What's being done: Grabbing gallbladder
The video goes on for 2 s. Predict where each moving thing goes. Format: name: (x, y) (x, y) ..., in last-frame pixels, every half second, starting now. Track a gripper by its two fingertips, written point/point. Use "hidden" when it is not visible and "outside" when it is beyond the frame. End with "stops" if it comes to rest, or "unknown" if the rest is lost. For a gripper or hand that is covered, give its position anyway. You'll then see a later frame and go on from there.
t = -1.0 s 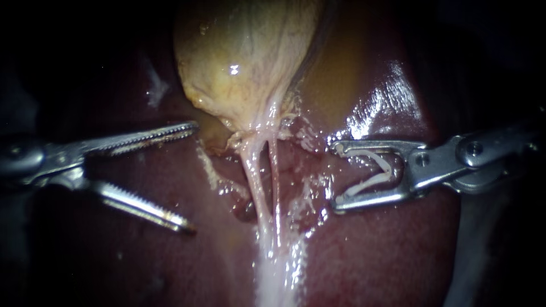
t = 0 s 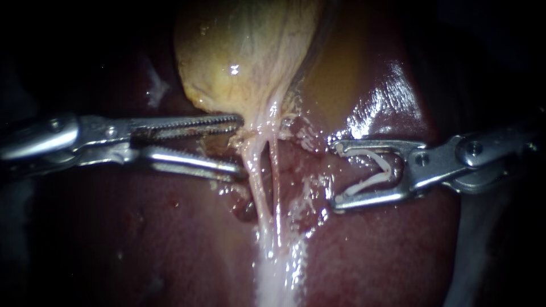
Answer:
left gripper: (242, 122)/(247, 177) (239, 127)/(241, 164) (236, 132)/(235, 152) (230, 126)/(229, 137) (222, 110)/(222, 120)

